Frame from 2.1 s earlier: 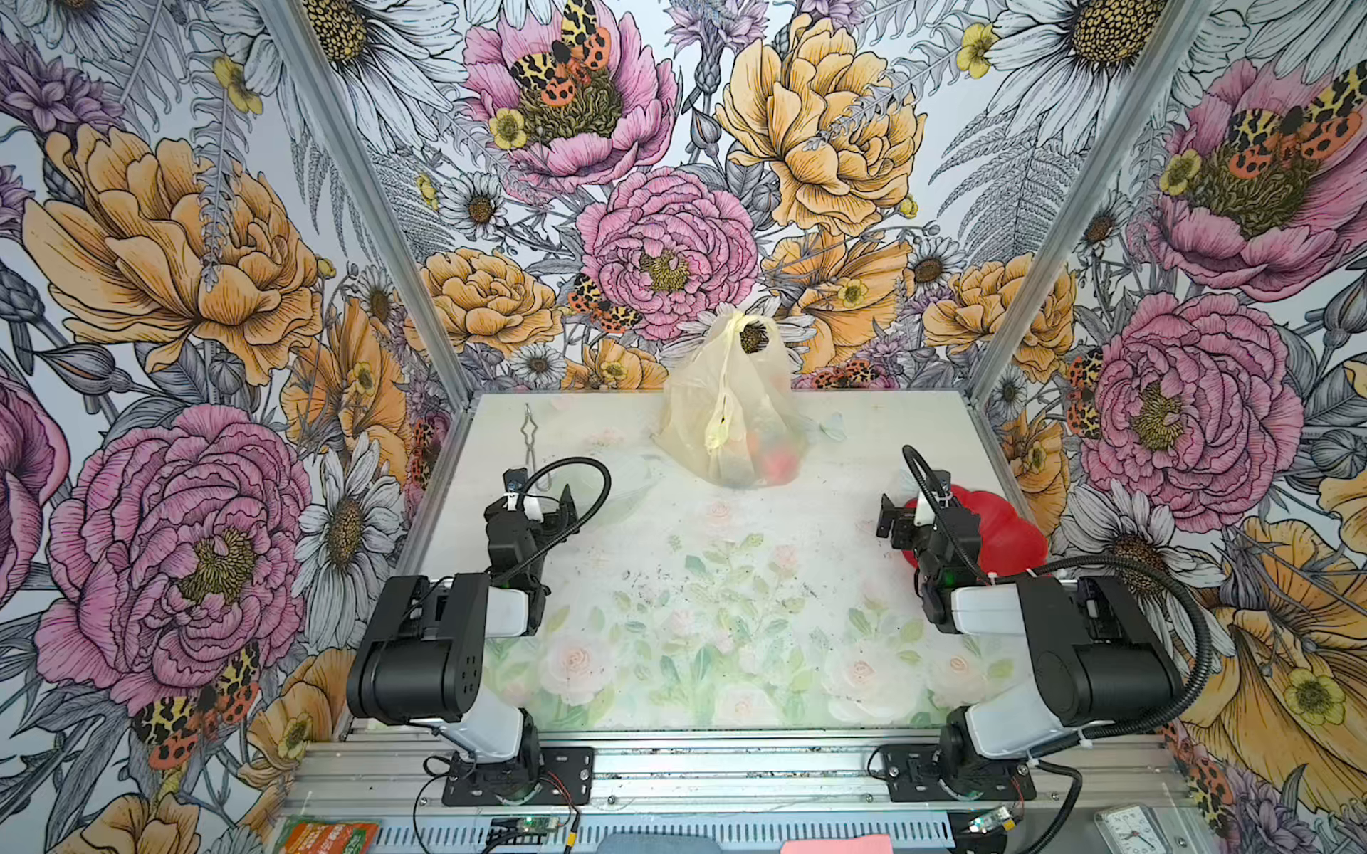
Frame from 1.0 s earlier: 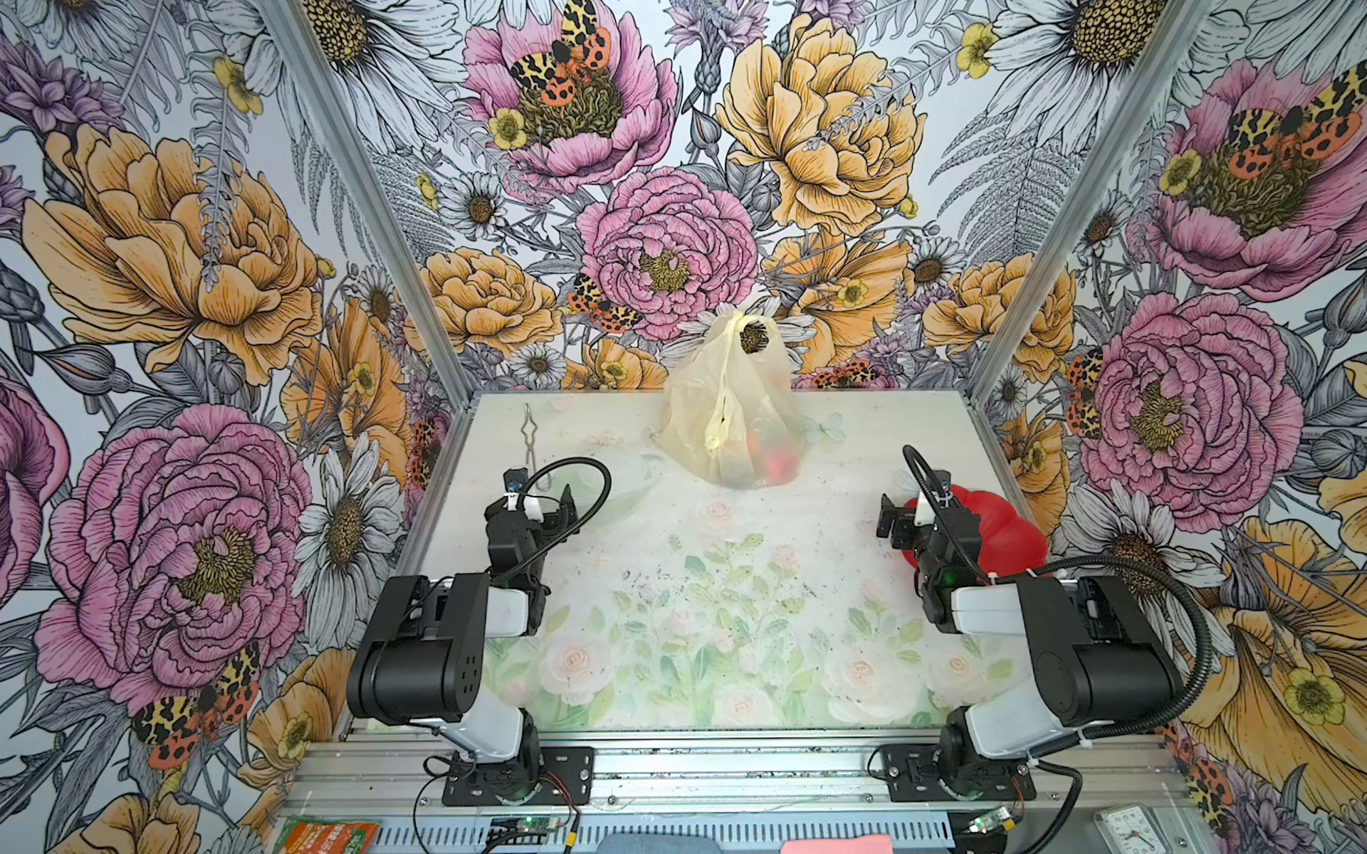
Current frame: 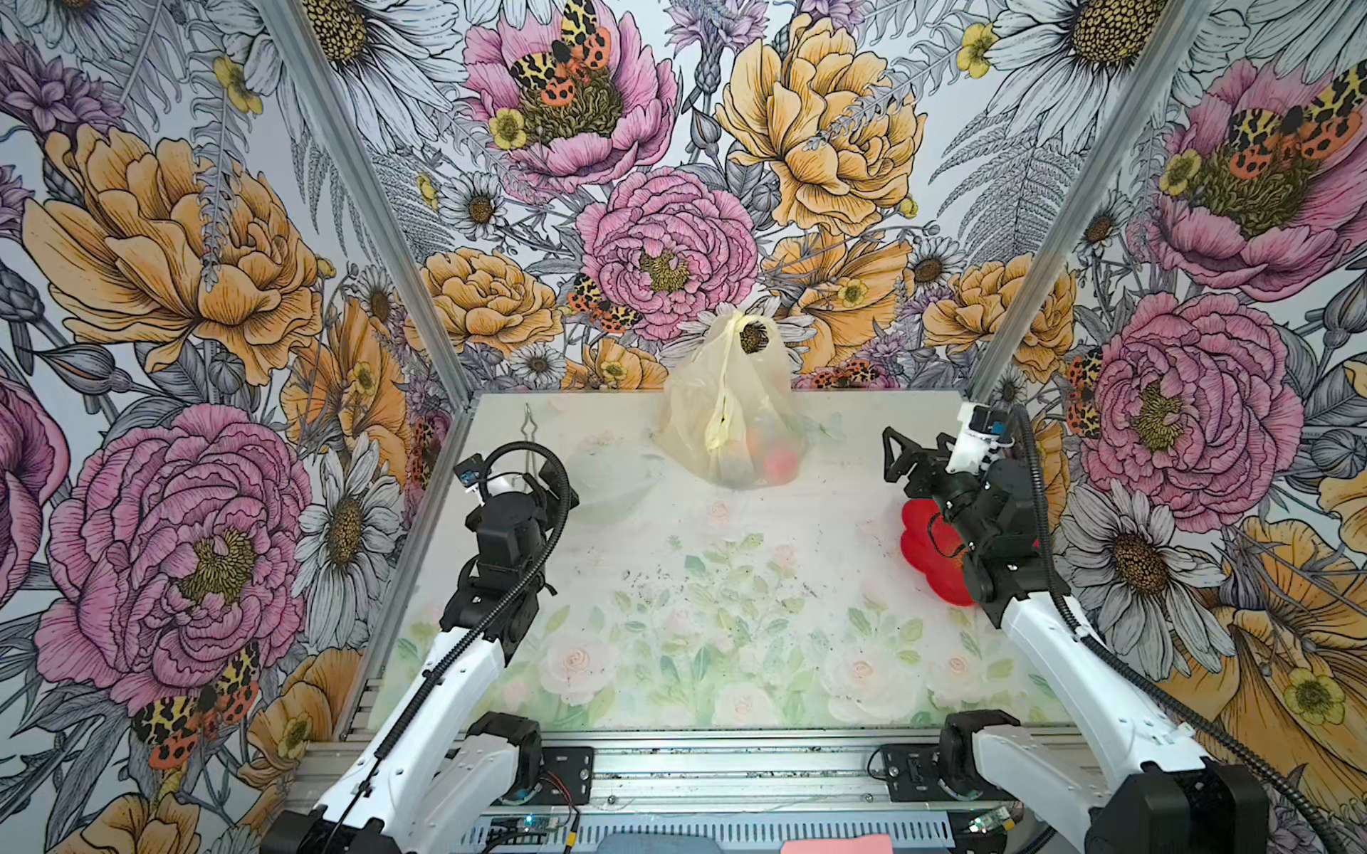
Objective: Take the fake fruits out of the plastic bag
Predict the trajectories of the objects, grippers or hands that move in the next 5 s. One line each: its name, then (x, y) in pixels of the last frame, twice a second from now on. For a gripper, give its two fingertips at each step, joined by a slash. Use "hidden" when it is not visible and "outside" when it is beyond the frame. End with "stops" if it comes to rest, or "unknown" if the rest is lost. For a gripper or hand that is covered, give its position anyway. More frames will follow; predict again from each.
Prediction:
pale yellow plastic bag: (728, 410) (728, 410) (728, 410) (728, 410) (728, 410) (735, 413) (751, 422) (764, 428) (772, 431) (773, 436) (754, 445)
robot's left gripper: (500, 491)/(551, 462) (564, 518)/(616, 506) (557, 542)/(611, 534) (558, 545)/(612, 536) (557, 545)/(611, 535) (569, 537)/(623, 528) (679, 395)/(738, 398) (748, 373)/(801, 384) (754, 373)/(781, 377) (687, 318)/(687, 318) (642, 350)/(642, 350)
robot's right gripper: (885, 431)/(936, 438) (798, 408)/(839, 410) (735, 368)/(767, 366) (710, 348)/(738, 345) (725, 353)/(727, 353) (776, 378)/(778, 377) (813, 428)/(814, 428) (812, 444)/(813, 444) (828, 451)/(829, 451) (863, 407)/(864, 407) (814, 423)/(815, 423)

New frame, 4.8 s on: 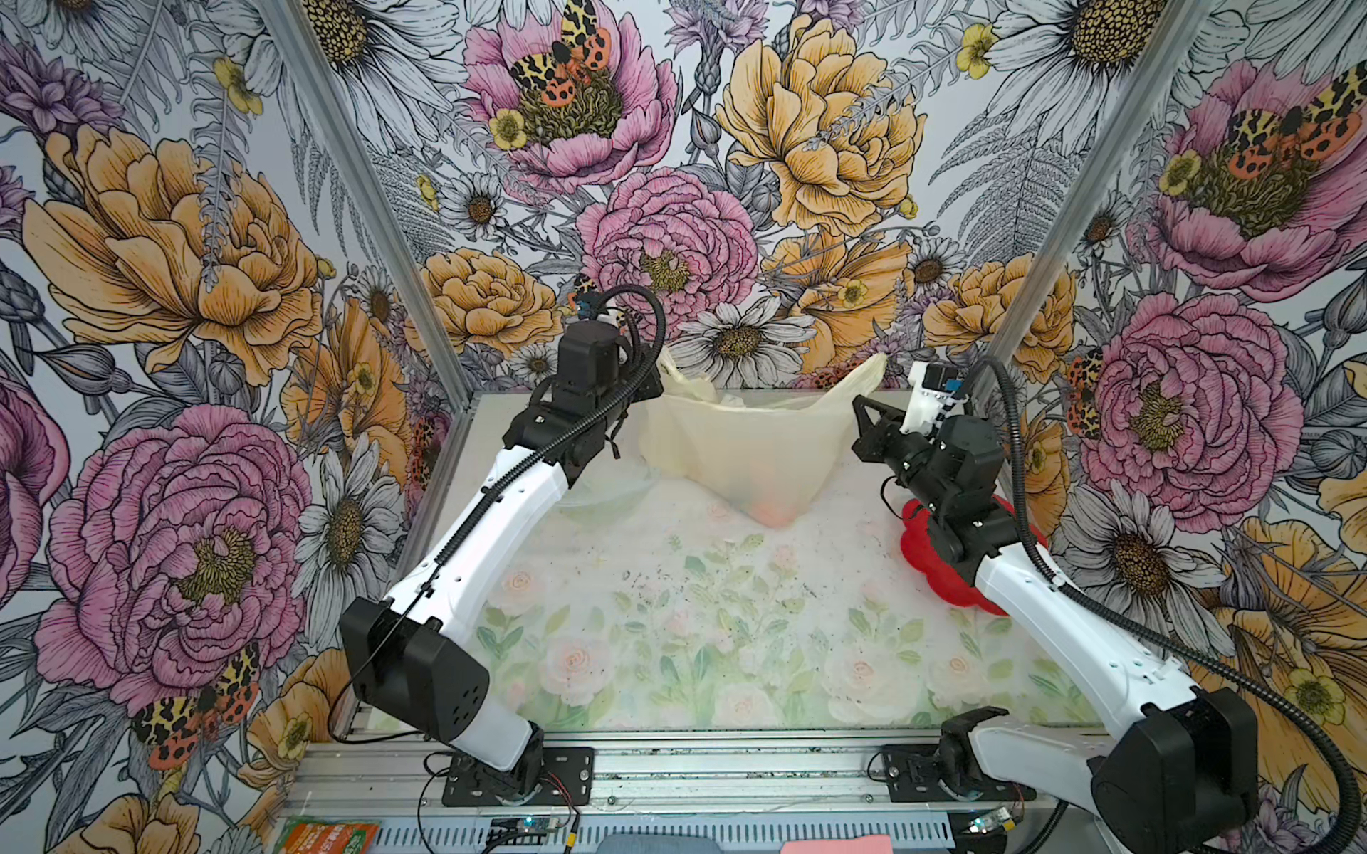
pale yellow plastic bag: (763, 442) (736, 452) (714, 461) (703, 466) (696, 470) (696, 469) (693, 468) (693, 466) (687, 453) (698, 436) (693, 493)
robot's left gripper: (644, 353)/(644, 352) (692, 300)/(692, 300) (698, 342)/(745, 342) (551, 425)/(615, 418) (648, 506)/(701, 521) (677, 492)/(684, 493) (659, 503)/(660, 503) (662, 507)/(662, 507) (659, 496)/(659, 496) (628, 400)/(628, 400) (588, 504)/(629, 491)
robot's right gripper: (853, 400)/(854, 400) (731, 483)/(732, 482) (689, 460)/(691, 459) (697, 438)/(699, 437) (682, 443)/(683, 442) (670, 453)/(689, 445) (744, 385)/(788, 370) (680, 404)/(718, 384) (713, 362)/(714, 362) (805, 381)/(807, 381) (756, 522)/(757, 522)

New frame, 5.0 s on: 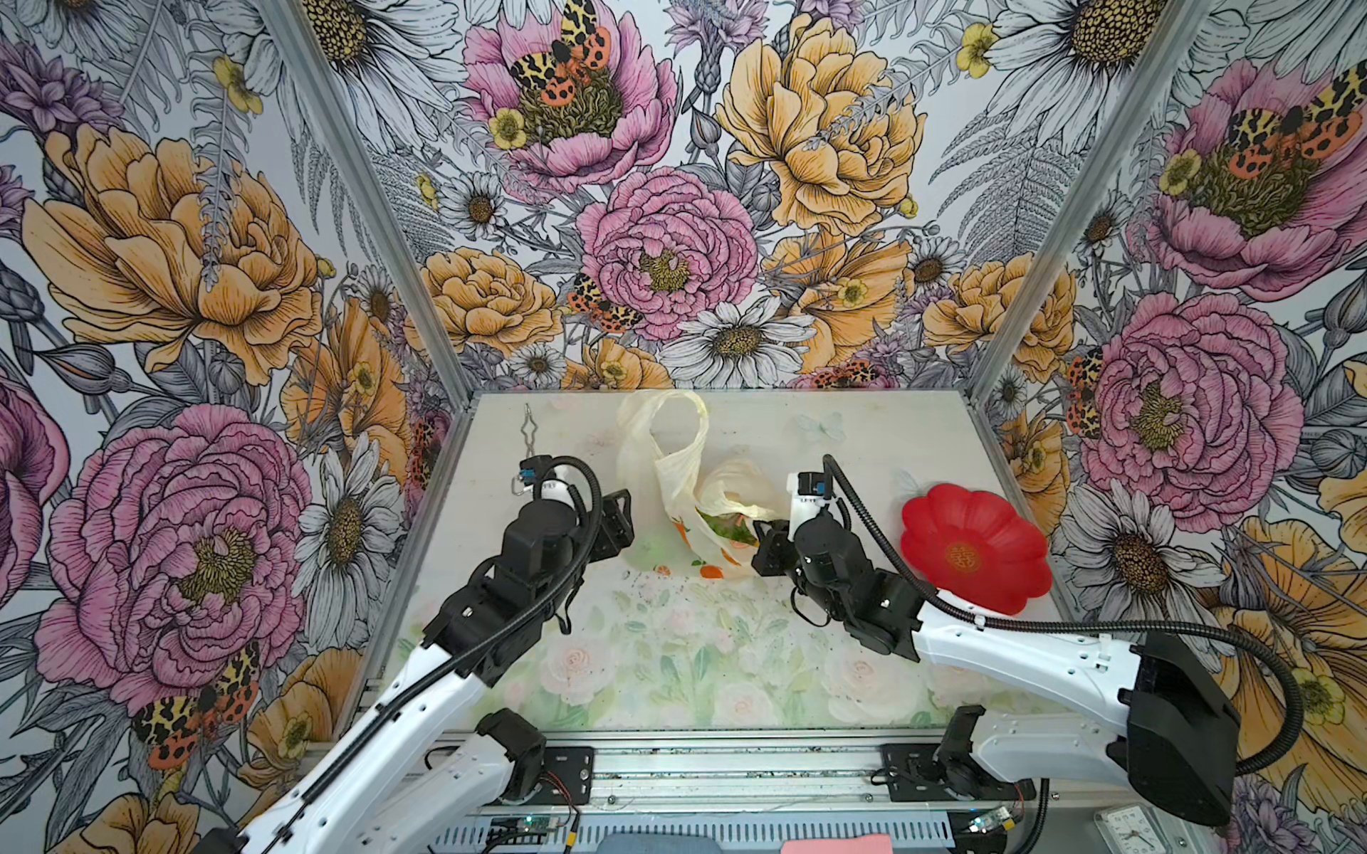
green fake grapes: (728, 525) (724, 532) (722, 532) (721, 535) (714, 533) (699, 527) (683, 521) (688, 522) (689, 522) (686, 520) (677, 515)
robot's left gripper: (584, 506)/(627, 494) (688, 481)/(738, 476) (706, 423)/(751, 413) (649, 474)/(697, 463) (640, 512)/(681, 501) (608, 524)/(608, 524) (596, 556)/(613, 543) (600, 564)/(633, 548) (657, 542)/(692, 528) (626, 525)/(671, 503) (610, 522)/(643, 506)
robot's right gripper: (756, 520)/(757, 520) (775, 511)/(777, 511) (781, 520)/(782, 520) (791, 516)/(792, 516) (789, 514)/(791, 515) (800, 518)/(801, 519) (790, 536)/(791, 537) (778, 528)/(779, 529) stops

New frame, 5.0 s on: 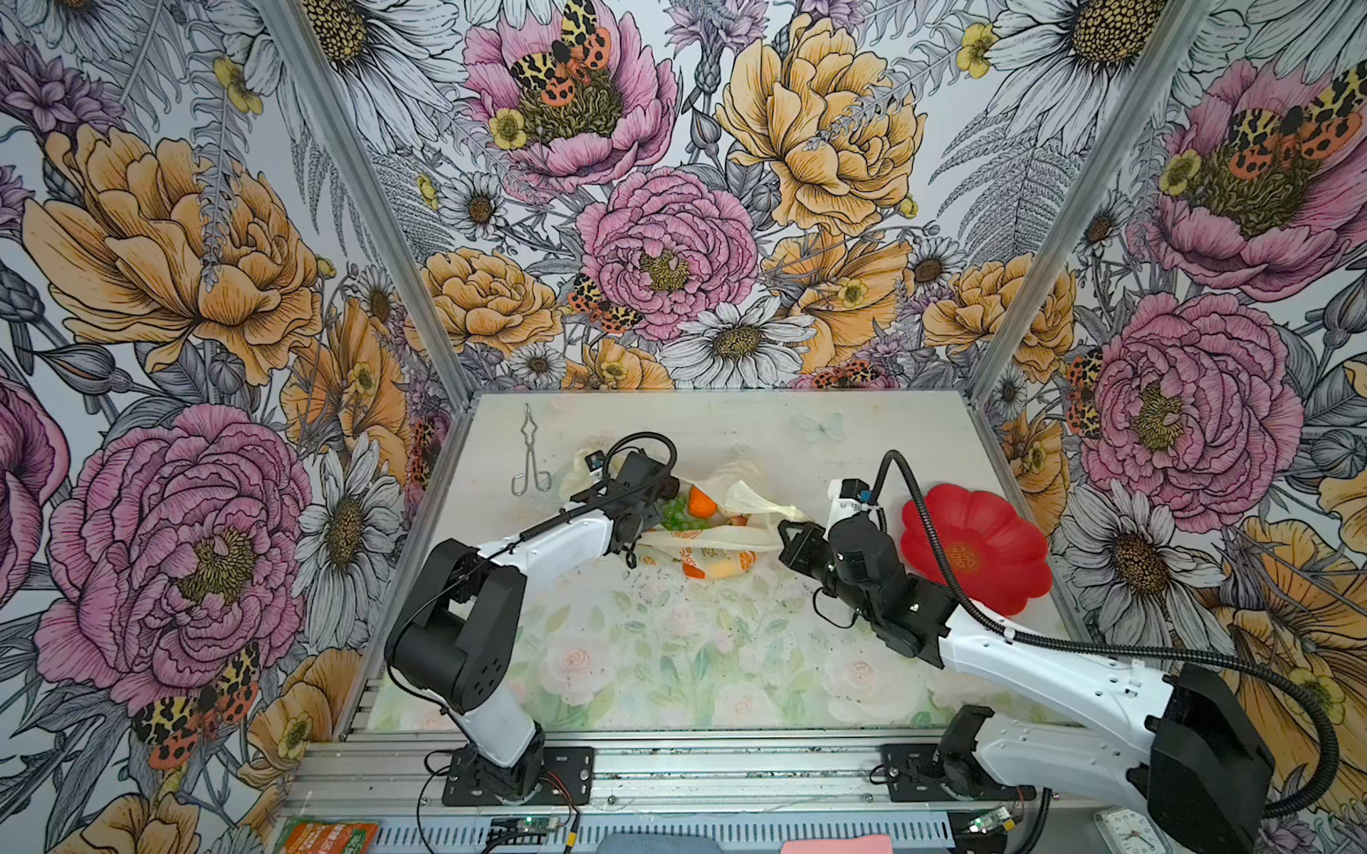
pale yellow plastic bag: (688, 517) (705, 519) (709, 523) (705, 524) (703, 525) (695, 526) (694, 526) (693, 533) (692, 540) stops
fake orange: (703, 502) (703, 504) (688, 515) (686, 517) (686, 519) (687, 517) (689, 520) (694, 528) stops
green fake grapes: (677, 515) (675, 517) (666, 532) (666, 534) (666, 536) (663, 541) stops
dark fake avocado: (669, 489) hidden (658, 502) (657, 503) (656, 504) (655, 505) (656, 508) (664, 513) (671, 518) stops
red fake fruit: hidden (649, 506) (639, 512) (639, 514) (639, 515) (634, 519) hidden hidden hidden (638, 529) (629, 529)
cream fake pear: hidden hidden hidden hidden hidden (716, 507) (720, 507) (726, 522) (731, 536) stops
robot's left gripper: (610, 522)/(643, 506) (628, 519)/(628, 519) (633, 528)/(633, 528) (631, 524)/(631, 524) (632, 526)/(632, 526) (631, 540)/(632, 540) (632, 552)/(634, 552) (603, 526)/(633, 519) (584, 524)/(631, 512) (598, 525)/(598, 525) (567, 522)/(567, 522)
robot's right gripper: (781, 525)/(782, 525) (801, 521)/(802, 521) (804, 499)/(823, 507) (805, 547)/(841, 532) (718, 557)/(746, 540) (741, 461)/(779, 454) (737, 485)/(772, 480) (739, 490)/(740, 490) (738, 522)/(740, 522) (776, 525)/(777, 525) (785, 525)/(786, 525)

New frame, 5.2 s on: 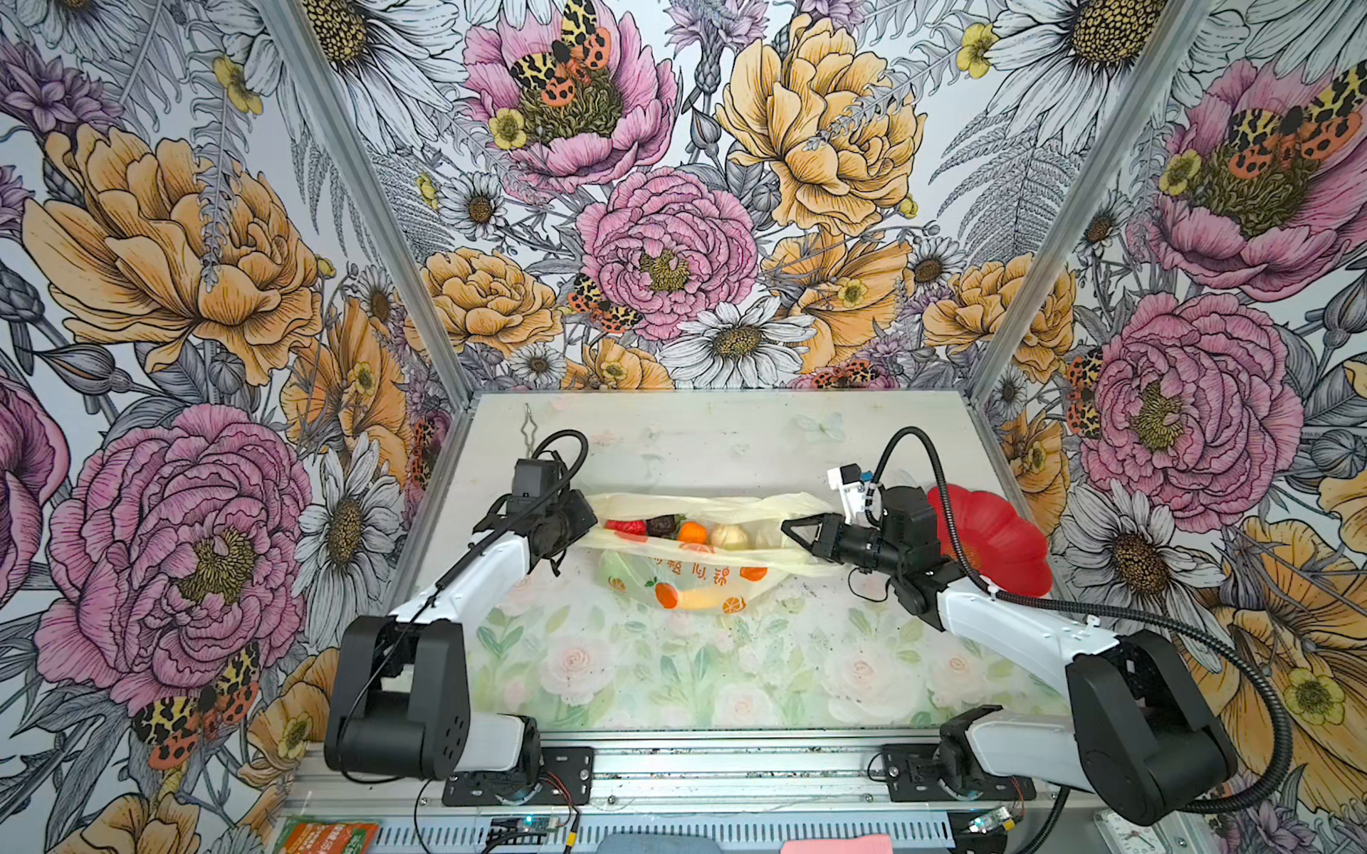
green fake grapes: (664, 549) (666, 552) (671, 557) (673, 560) (664, 555) (654, 553) (653, 556) (677, 559) hidden hidden (692, 559)
dark fake avocado: (664, 525) (662, 521) (662, 521) (662, 521) (662, 521) hidden hidden (688, 542) hidden hidden (671, 529)
red fake fruit: (626, 529) (628, 532) (631, 532) (634, 532) (626, 539) (609, 559) (609, 559) (643, 559) hidden hidden (643, 529)
robot's left gripper: (585, 518)/(585, 518) (542, 533)/(588, 508) (595, 523)/(643, 512) (565, 549)/(615, 534) (588, 547)/(593, 545) (582, 555)/(582, 555) (566, 554)/(566, 554) (575, 546)/(620, 532) (640, 526)/(681, 538) (649, 525)/(677, 544) (613, 479)/(614, 479)

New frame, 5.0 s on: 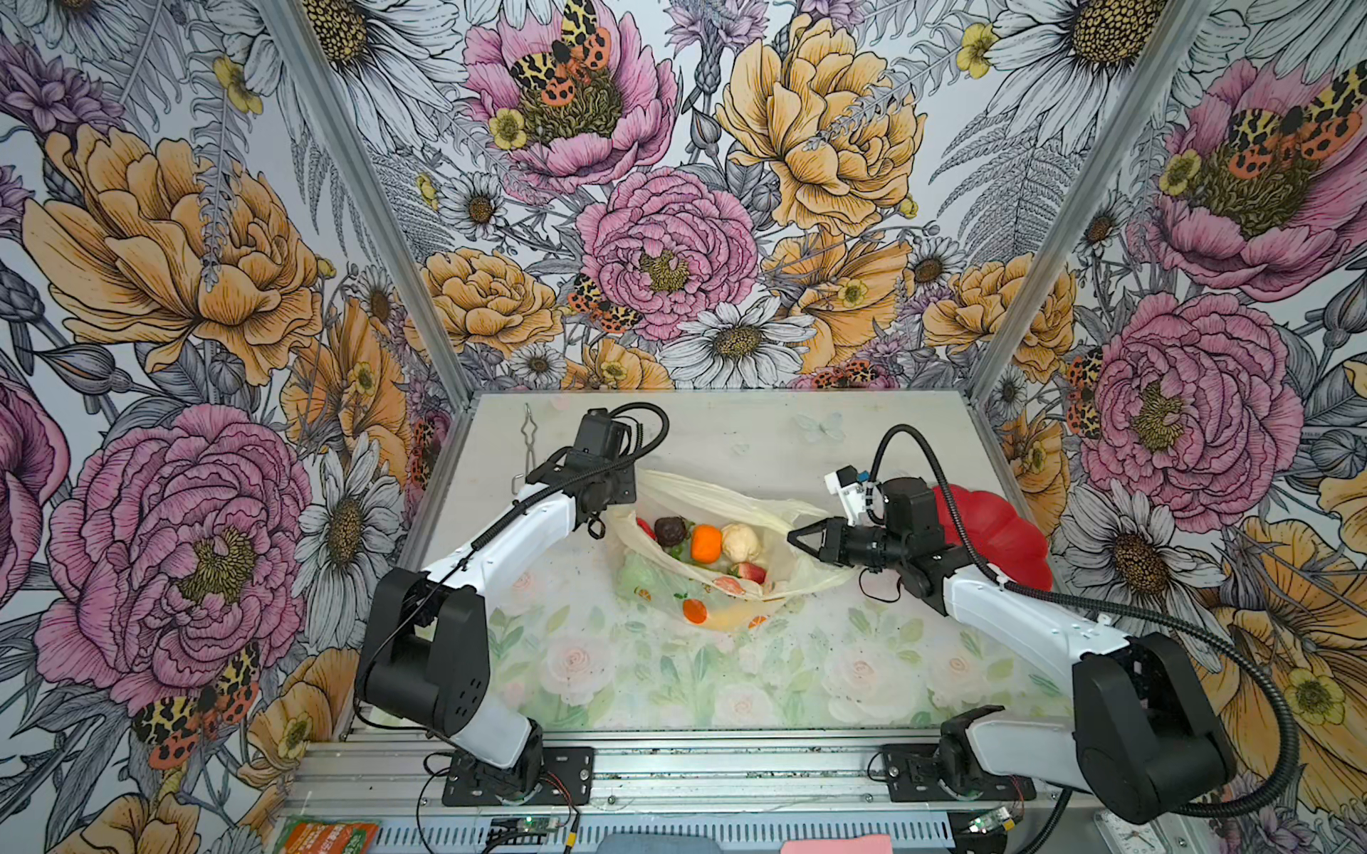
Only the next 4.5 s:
pale yellow plastic bag: (722, 551) (722, 553) (726, 555) (724, 550) (729, 550) (744, 555) (724, 553) (716, 550) (701, 545) (679, 538)
green fake grapes: (692, 559) (692, 562) (711, 564) (703, 564) (716, 575) (731, 585) (713, 574) (700, 565) (678, 555) (652, 544)
robot's left gripper: (613, 479)/(614, 479) (619, 502)/(619, 502) (622, 496)/(664, 491) (621, 554)/(626, 553) (666, 535)/(666, 535) (676, 527)/(676, 527) (651, 530)/(651, 530) (638, 542)/(638, 542) (591, 540)/(591, 540) (560, 554)/(560, 554)
robot's right gripper: (790, 536)/(791, 536) (790, 525)/(791, 526) (788, 530)/(789, 530) (798, 522)/(807, 526) (790, 529)/(813, 534) (790, 534)/(820, 533) (757, 549)/(809, 532) (787, 558)/(809, 550) (778, 526)/(779, 526) (783, 526)/(784, 526)

